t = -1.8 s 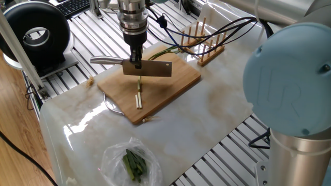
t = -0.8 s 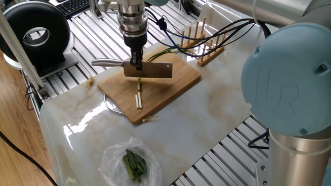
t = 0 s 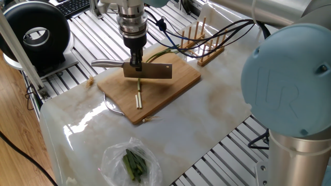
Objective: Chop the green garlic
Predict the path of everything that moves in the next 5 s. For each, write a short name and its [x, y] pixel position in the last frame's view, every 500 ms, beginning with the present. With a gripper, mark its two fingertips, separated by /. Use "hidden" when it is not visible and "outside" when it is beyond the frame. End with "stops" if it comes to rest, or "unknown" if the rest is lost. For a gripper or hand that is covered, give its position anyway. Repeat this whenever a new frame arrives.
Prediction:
steel cleaver: [137, 69] [137, 69] [137, 70] [137, 70] [136, 71] [136, 71] [134, 73] [133, 75] stops
short green garlic segment: [139, 86] [139, 86] [139, 86] [139, 86] [138, 86] [138, 86] [136, 89] [135, 90] stops
gripper: [139, 70]/[139, 70] [139, 70]/[139, 70] [139, 71]/[139, 70] [138, 71]/[138, 71] [138, 72]/[138, 72] [137, 73]/[137, 73] [136, 75]/[136, 74] [134, 77]/[134, 76] stops

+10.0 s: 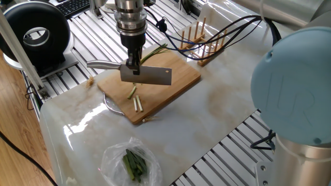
steel cleaver: [135, 73] [137, 72] [138, 74] [139, 76] [138, 79] [137, 79] [135, 81] [133, 82] [131, 83] [130, 81] [129, 81]
gripper: [136, 75]/[136, 74] [137, 74]/[138, 73] [138, 76]/[138, 76] [139, 78]/[139, 77] [139, 79]/[139, 79] [138, 80]/[138, 80] [136, 81]/[136, 81] [133, 83]/[133, 83] [132, 85]/[132, 84] [131, 82]/[131, 81] [131, 81]/[131, 81]

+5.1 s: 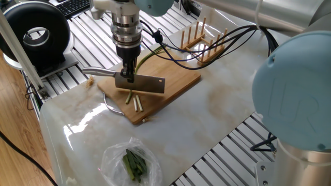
steel cleaver: [129, 81] [129, 82] [130, 84] [130, 85] [130, 83] [128, 81] [126, 84] [126, 88] [127, 88] [128, 89] [128, 91]
gripper: [131, 82]/[131, 82] [131, 84]/[131, 83] [132, 85]/[132, 85] [133, 87]/[133, 87] [133, 85]/[133, 84] [131, 82]/[131, 82] [129, 86]/[129, 85] [131, 87]/[130, 86] [131, 86]/[131, 86] [132, 87]/[132, 87] [133, 90]/[133, 90]

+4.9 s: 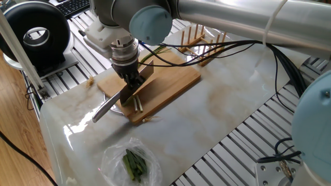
steel cleaver: [128, 90] [129, 93] [129, 95] [129, 96] [130, 97] [133, 96] [133, 90] [131, 88] [127, 88] [124, 91] [124, 93]
gripper: [133, 90]/[133, 89] [133, 91]/[133, 90] [133, 92]/[133, 92] [134, 93]/[134, 93] [135, 93]/[135, 93] [137, 93]/[137, 93] [138, 88]/[138, 88] [136, 85]/[136, 85] [133, 85]/[133, 85] [126, 87]/[126, 87] [128, 90]/[128, 90]

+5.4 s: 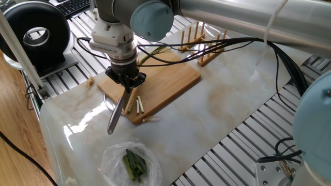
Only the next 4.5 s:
steel cleaver: [125, 95] [126, 96] [127, 97] [129, 98] [132, 100] [133, 100] [131, 98] [134, 91] [137, 82] [136, 72]
gripper: [129, 91]/[129, 91] [130, 92]/[130, 92] [132, 93]/[132, 93] [134, 94]/[134, 94] [136, 96]/[136, 96] [137, 98]/[137, 98] [135, 99]/[135, 99] [138, 89]/[138, 89] [140, 80]/[140, 79] [138, 73]/[138, 73]

